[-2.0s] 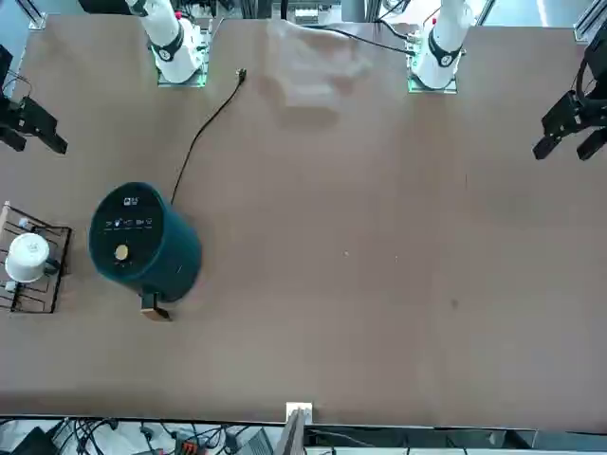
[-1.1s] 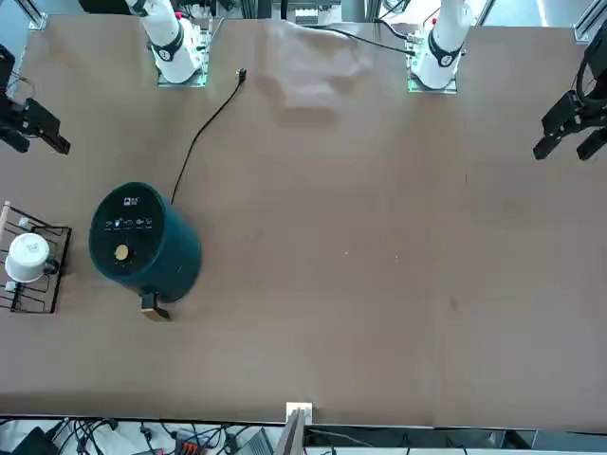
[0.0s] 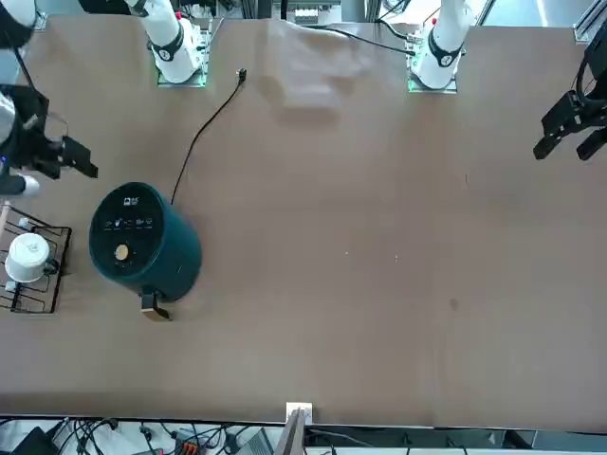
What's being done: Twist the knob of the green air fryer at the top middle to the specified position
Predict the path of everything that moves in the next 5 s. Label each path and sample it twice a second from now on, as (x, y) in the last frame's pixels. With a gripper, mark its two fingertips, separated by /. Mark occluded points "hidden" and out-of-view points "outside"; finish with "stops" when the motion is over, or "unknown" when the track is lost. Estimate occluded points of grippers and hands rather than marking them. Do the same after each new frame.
left gripper: (96, 175)/(58, 177) (109, 201)/(73, 205) (126, 216)/(91, 222) (135, 232)/(101, 237) (141, 241)/(107, 248) (143, 246)/(109, 254) (141, 243)/(107, 251) (139, 242)/(105, 250) (139, 245)/(107, 252) (136, 248)/(109, 253) (129, 250)/(113, 254)

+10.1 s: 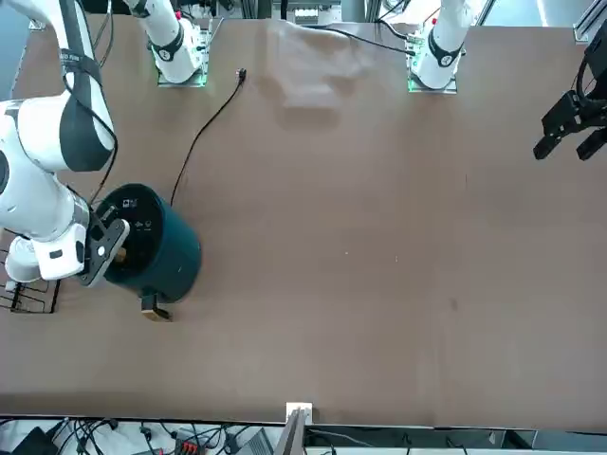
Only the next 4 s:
left gripper: (122, 247)/(117, 260) (124, 244)/(115, 265) (127, 238)/(110, 269) (126, 237)/(108, 269) (124, 228)/(102, 259) (119, 213)/(90, 241) (109, 206)/(73, 223) (88, 212)/(47, 211) (84, 200)/(44, 194)

